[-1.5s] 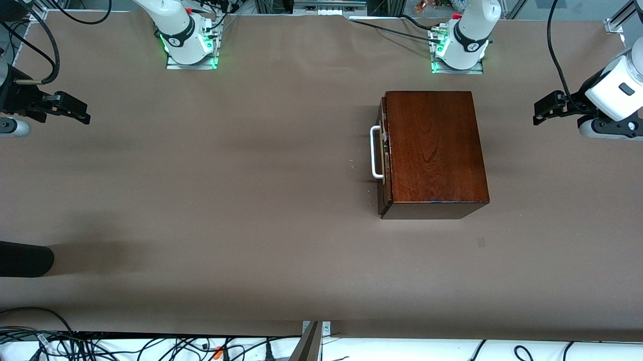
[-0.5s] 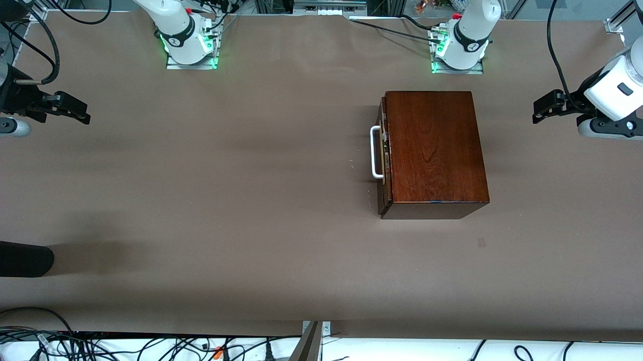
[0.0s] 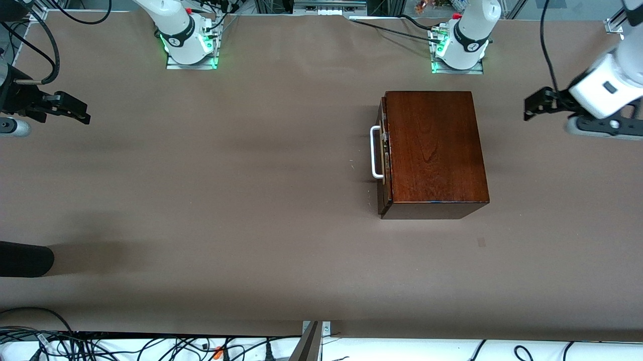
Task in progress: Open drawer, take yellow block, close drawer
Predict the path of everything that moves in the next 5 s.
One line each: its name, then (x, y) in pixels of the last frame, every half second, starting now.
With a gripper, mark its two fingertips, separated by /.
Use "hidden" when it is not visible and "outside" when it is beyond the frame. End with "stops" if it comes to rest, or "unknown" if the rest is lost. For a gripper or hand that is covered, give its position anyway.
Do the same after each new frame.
robot's left gripper: (527, 116)/(568, 120) (460, 90)/(496, 103) (403, 89)/(431, 109) (373, 110)/(400, 127) (361, 130)/(390, 140) (352, 132)/(380, 138) (354, 138)/(382, 142) (348, 137)/(375, 140) (350, 143)/(377, 145) (347, 145)/(374, 147) (343, 145)/(370, 147)

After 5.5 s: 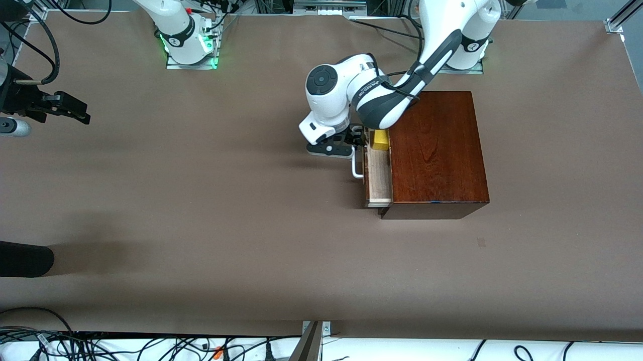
robot's left gripper: (328, 144)/(355, 147) (318, 144)/(345, 147) (318, 145)/(346, 148) (332, 129)/(363, 133) (390, 137)/(427, 135) (478, 142)/(517, 141) (544, 131)/(583, 130) (549, 122)/(591, 121) (549, 120)/(590, 119) (543, 117)/(585, 117) (542, 116)/(584, 116)
robot's right gripper: (46, 119)/(87, 120) (46, 119)/(87, 120) (46, 119)/(87, 120) (47, 119)/(87, 121) (69, 117)/(104, 122) (138, 101)/(169, 117) (211, 90)/(228, 118) (296, 86)/(300, 118) (348, 102)/(346, 131) (371, 110)/(368, 138) (372, 117)/(369, 143)

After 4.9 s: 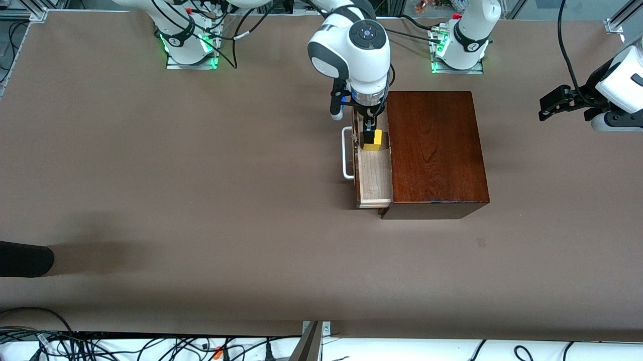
yellow block: (373, 139) (373, 139) (373, 139) (370, 135) (348, 126) (314, 121) (222, 133) (134, 130) (105, 138) (100, 149) (109, 156)
robot's left gripper: (542, 116)/(584, 116) (542, 116)/(584, 116) (542, 116)/(584, 116) (542, 116)/(584, 116) (542, 116)/(584, 115) (526, 105)/(567, 107) (462, 101)/(493, 121) (384, 100)/(399, 131) (330, 119)/(333, 148) (331, 133)/(329, 160) (336, 138)/(334, 164)
robot's right gripper: (372, 115)/(370, 141) (371, 121)/(369, 146) (370, 128)/(369, 148) (372, 130)/(371, 144) (368, 112)/(367, 128) (311, 116)/(315, 135) (214, 133)/(225, 150) (120, 128)/(136, 138) (88, 143)/(104, 146) (87, 150)/(103, 151) (101, 159)/(116, 158)

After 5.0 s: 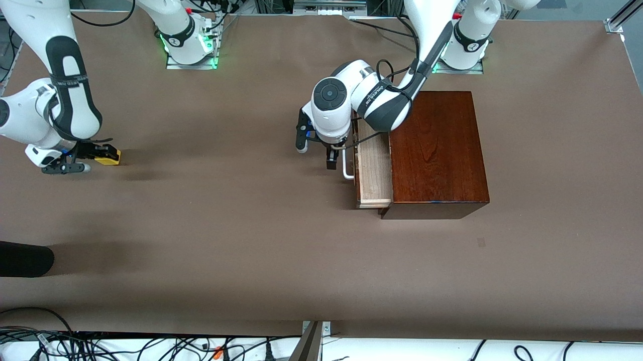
wooden drawer with white handle: (371, 153) (374, 153) (384, 153) (394, 153) stops
robot's left gripper: (335, 138)/(333, 164) (342, 138)/(340, 164) (353, 140)/(352, 167) (365, 144)/(366, 172) (370, 146)/(372, 173) (364, 133)/(369, 163) (407, 122)/(425, 152) (479, 115)/(509, 142) (527, 113)/(566, 134) (539, 117)/(582, 120) (536, 118)/(578, 119)
robot's right gripper: (101, 159)/(116, 158) (99, 161)/(117, 160) (93, 165)/(118, 163) (83, 169)/(108, 165) (62, 163)/(92, 161) (56, 151)/(91, 151) (65, 135)/(103, 136) (57, 120)/(96, 122) (57, 118)/(95, 122) (53, 123)/(92, 126) (50, 126)/(89, 128)

